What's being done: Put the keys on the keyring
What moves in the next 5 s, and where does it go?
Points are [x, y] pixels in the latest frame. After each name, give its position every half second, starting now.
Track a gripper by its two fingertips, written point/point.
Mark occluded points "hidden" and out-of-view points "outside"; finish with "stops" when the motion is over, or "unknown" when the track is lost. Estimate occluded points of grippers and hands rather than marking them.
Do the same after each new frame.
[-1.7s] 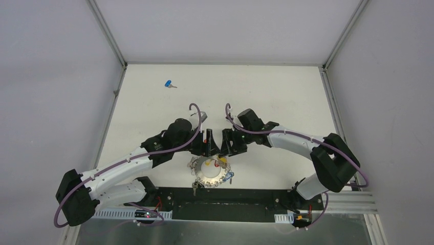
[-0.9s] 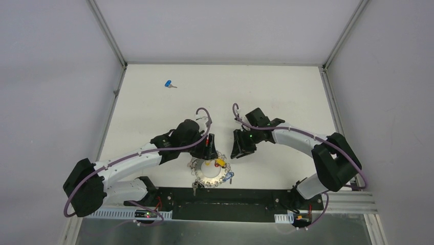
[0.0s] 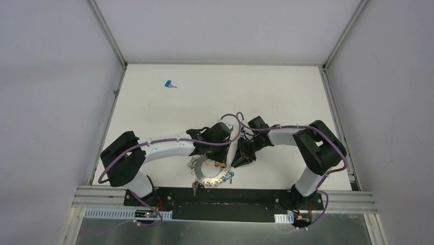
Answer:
robot's left gripper: [221, 159]/[226, 161] [219, 161]/[222, 162] [219, 161]/[221, 161] [219, 161]/[221, 161] [219, 161]/[221, 161] [218, 160]/[221, 161] [218, 161]/[220, 161] [218, 161]/[220, 161] [218, 161]/[220, 161] [218, 161]/[220, 161] [218, 150]/[223, 152]
robot's right gripper: [231, 165]/[233, 166] [227, 160]/[228, 161] [226, 158]/[229, 161] [228, 160]/[228, 160] [227, 159]/[227, 159] [226, 159]/[228, 160] [228, 161]/[230, 163] [229, 163]/[232, 165] [227, 161]/[228, 162] [226, 161]/[226, 161] [231, 162]/[231, 162]

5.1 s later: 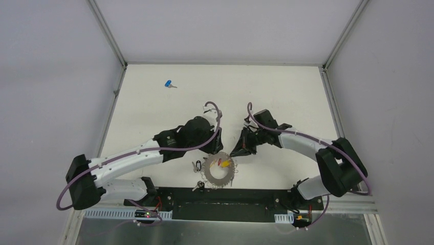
metal ring disc with keys: [219, 169] [237, 151] [239, 150] [240, 149] [240, 148] [239, 149] [241, 148] [246, 145] [244, 146] [229, 152] [213, 159]
robot's left gripper: [217, 144]/[223, 146] [224, 141]/[228, 147] [232, 142]/[237, 148] [236, 137]/[240, 142] [239, 137]/[244, 144] [240, 135]/[241, 135] [235, 139]/[236, 140] [232, 138]/[235, 144] [219, 136]/[232, 146] [209, 143]/[225, 146] [205, 142]/[221, 144]
robot's right gripper: [230, 155]/[230, 155] [232, 140]/[232, 140] [238, 135]/[238, 135] [240, 134]/[240, 134] [241, 133]/[241, 133] [241, 132]/[241, 132] [240, 132]/[240, 132] [240, 129]/[240, 129] [247, 125]/[255, 135] [251, 136]/[264, 142] [222, 161]/[232, 163]

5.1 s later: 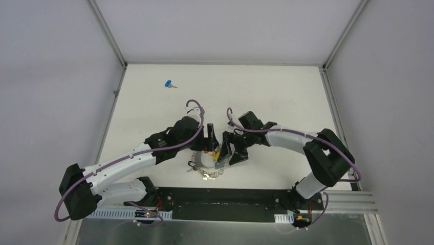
robot's left gripper: [203, 141]/[218, 143] [201, 153]/[211, 151] [217, 147]/[224, 146] [220, 151]/[221, 151] [220, 149]/[220, 149] [216, 145]/[218, 146] [219, 149]/[224, 150] [218, 151]/[222, 151] [219, 149]/[221, 149] stops
robot's right gripper: [218, 160]/[229, 163] [226, 144]/[232, 145] [229, 147]/[232, 148] [231, 149]/[233, 150] [229, 144]/[236, 146] [233, 138]/[240, 133] [233, 139]/[241, 137] [233, 141]/[241, 140] [232, 142]/[240, 141] [233, 139]/[240, 137] [230, 148]/[231, 142]

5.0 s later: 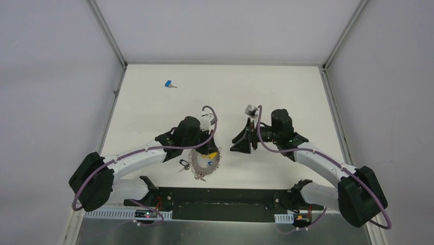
metal ring disc with keys: [205, 160] [210, 163] [210, 164] [210, 165] [212, 166] [214, 168] stops
robot's left gripper: [218, 149]/[219, 149] [217, 149]/[218, 149] [218, 151]/[218, 151] [218, 151]/[218, 151] [214, 147]/[217, 154] [211, 144]/[214, 155] [221, 151]/[219, 160] [220, 159]/[220, 160] [220, 162]/[220, 162] [218, 162]/[217, 164] [213, 154]/[214, 163]
robot's right gripper: [230, 148]/[232, 142] [225, 158]/[224, 152] [220, 155]/[221, 149] [218, 154]/[218, 153] [219, 154]/[219, 154] [221, 157]/[221, 157] [223, 161]/[223, 161] [223, 161]/[223, 161] [222, 160]/[222, 160] [221, 157]/[221, 157] [221, 156]/[221, 156]

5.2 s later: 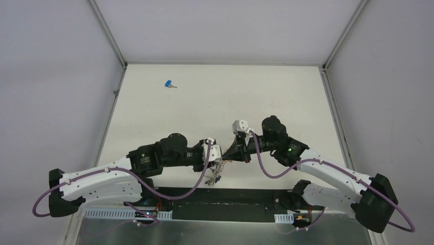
metal ring disc with keys: [217, 171] [218, 171] [218, 171] [218, 170] [218, 164] [219, 159] stops
robot's left gripper: [218, 152]/[219, 160] [222, 151]/[223, 155] [221, 157]/[222, 161] [223, 157]/[223, 158] [222, 154]/[222, 155] [218, 146]/[218, 146] [217, 146]/[217, 146] [217, 145]/[217, 145] [217, 145]/[217, 145] [217, 145]/[217, 145] [218, 148]/[218, 148]
robot's right gripper: [221, 158]/[221, 158] [221, 158]/[221, 158] [221, 158]/[221, 158] [222, 158]/[222, 158] [222, 158]/[222, 150] [224, 155]/[225, 145] [223, 159]/[222, 156] [225, 161]/[224, 151] [220, 155]/[221, 147] [224, 162]/[222, 155] [220, 152]/[220, 147]

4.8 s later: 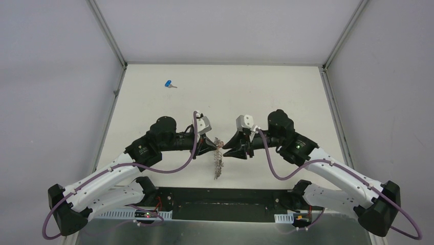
metal ring disc with keys: [218, 158] [218, 161] [219, 161] [220, 161] [220, 161] [220, 159] [215, 158] [212, 158] [209, 161] [205, 161] [205, 160]
robot's left gripper: [217, 146]/[217, 147] [218, 149]/[218, 150] [217, 151]/[217, 151] [214, 148]/[215, 154] [219, 146]/[220, 151] [219, 149]/[219, 150] [217, 146]/[217, 146] [208, 145]/[208, 146] [206, 149]/[206, 149] [204, 149]/[205, 149] [200, 143]/[202, 152]
robot's right gripper: [223, 154]/[222, 149] [218, 152]/[218, 147] [217, 152]/[217, 152] [220, 150]/[220, 150] [219, 149]/[219, 149] [219, 150]/[219, 145] [220, 151]/[220, 140] [212, 147]/[212, 140] [205, 147]/[205, 145] stops

